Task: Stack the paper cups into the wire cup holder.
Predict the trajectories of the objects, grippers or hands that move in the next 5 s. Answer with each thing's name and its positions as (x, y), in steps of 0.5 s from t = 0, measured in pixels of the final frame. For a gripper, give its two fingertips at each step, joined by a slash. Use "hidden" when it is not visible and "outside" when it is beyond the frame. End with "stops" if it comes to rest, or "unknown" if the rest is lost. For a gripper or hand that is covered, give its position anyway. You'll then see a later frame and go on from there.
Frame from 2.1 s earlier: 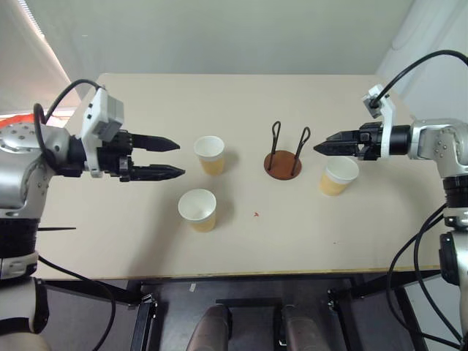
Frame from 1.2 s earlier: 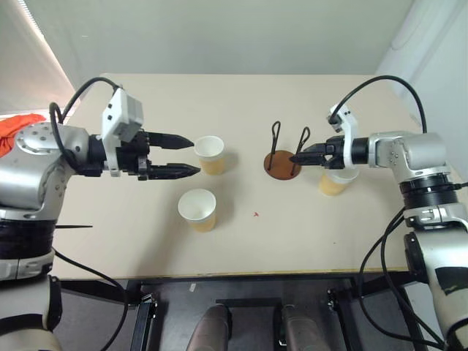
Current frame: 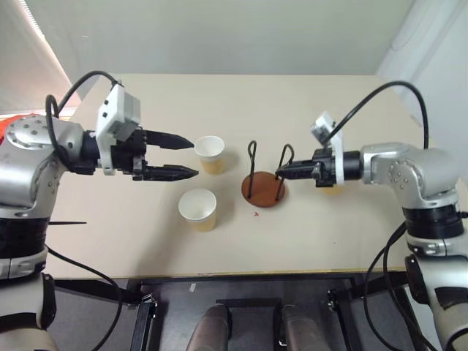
wire cup holder with wooden base: (265, 178) (261, 195) (259, 201) stops
yellow and white paper cup: (339, 176) (339, 176) (339, 176) (338, 176) (337, 175) (332, 163) (300, 126) (275, 151) (264, 179) (260, 195) (262, 195)
left gripper: (195, 146)/(199, 173) (195, 149)/(199, 177) (193, 153)/(197, 181) (193, 155)/(196, 183) (198, 167)/(197, 201) (196, 169)/(196, 203) (194, 169)/(194, 202) (191, 171)/(192, 205) (191, 180)/(190, 212) (197, 201)/(192, 231) (200, 207)/(196, 229)
right gripper: (276, 171)/(276, 173) (271, 189)/(270, 193) (278, 189)/(274, 204) (313, 170)/(304, 198) (338, 159)/(329, 182) (329, 161)/(324, 170) (304, 125)/(297, 136) (281, 152)/(276, 163) (267, 168)/(267, 188) (263, 153)/(266, 192) (275, 151)/(273, 188)

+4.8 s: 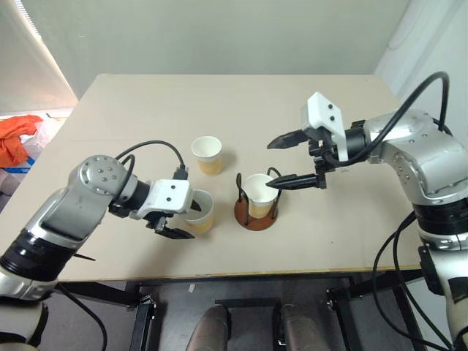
wire cup holder with wooden base: (257, 202) (261, 202) (263, 203) (267, 204) (271, 205) (269, 204) (272, 204) stops
yellow and white paper cup: (260, 195) (264, 195) (266, 195) (272, 197) (275, 198) (271, 197) (275, 197) stops
yellow and white paper cup: (196, 211) (197, 199) (243, 151) (267, 158) (272, 177) (271, 188) (276, 192) stops
yellow and white paper cup: (208, 156) (213, 155) (214, 155) (220, 156) (224, 156) (221, 156) (226, 156) (226, 156) (226, 142) (265, 121) (273, 161)
left gripper: (201, 210)/(195, 237) (197, 203)/(198, 216) (234, 155)/(240, 170) (260, 162)/(263, 175) (259, 163)/(258, 177) (242, 133)/(237, 153) (225, 140)/(223, 158) (225, 153)/(224, 164) (225, 143)/(227, 152) (257, 125)/(260, 137) (267, 162)/(268, 173)
right gripper: (267, 147)/(265, 184) (286, 156)/(285, 193) (319, 177)/(315, 212) (333, 185)/(324, 220) (335, 186)/(323, 220) (329, 180)/(318, 214) (327, 183)/(317, 217) (335, 185)/(323, 220) (340, 181)/(327, 215) (344, 178)/(329, 211) (347, 181)/(331, 215)

